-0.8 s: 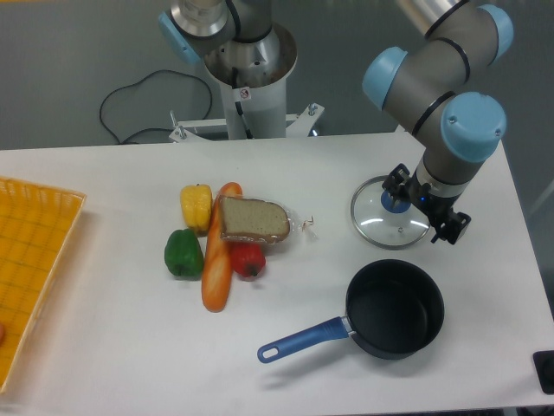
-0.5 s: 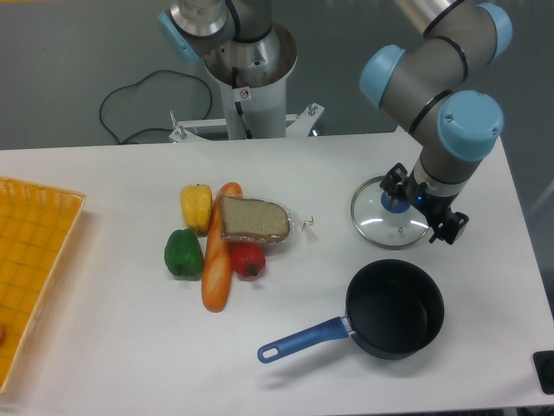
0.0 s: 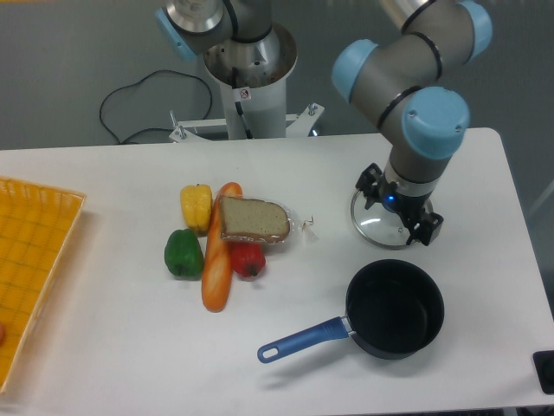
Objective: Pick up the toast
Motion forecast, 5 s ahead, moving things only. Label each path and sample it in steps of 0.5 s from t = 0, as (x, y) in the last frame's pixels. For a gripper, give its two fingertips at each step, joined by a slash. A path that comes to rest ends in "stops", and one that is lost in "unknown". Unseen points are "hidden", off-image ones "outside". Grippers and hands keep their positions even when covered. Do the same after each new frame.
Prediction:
gripper: (408, 238)/(369, 206) (384, 230)/(344, 198) (326, 214)/(288, 183) (292, 218)/(258, 184) (283, 223)/(256, 187) (301, 247)/(281, 207) (301, 273)/(279, 236) (295, 264)/(276, 226) (285, 256)/(267, 218) (276, 252)/(260, 214) (274, 246)/(263, 220)

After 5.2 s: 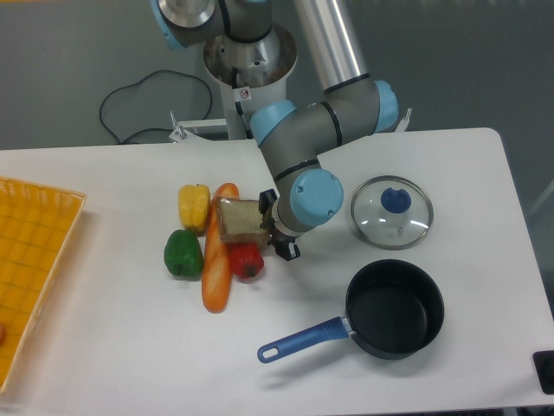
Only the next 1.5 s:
toast slice in clear wrap: (251, 222) (248, 224) (256, 218) (280, 218)
gripper: (272, 242)/(266, 225) (272, 233)/(269, 226) (283, 226)/(280, 218) (311, 221)/(308, 214)

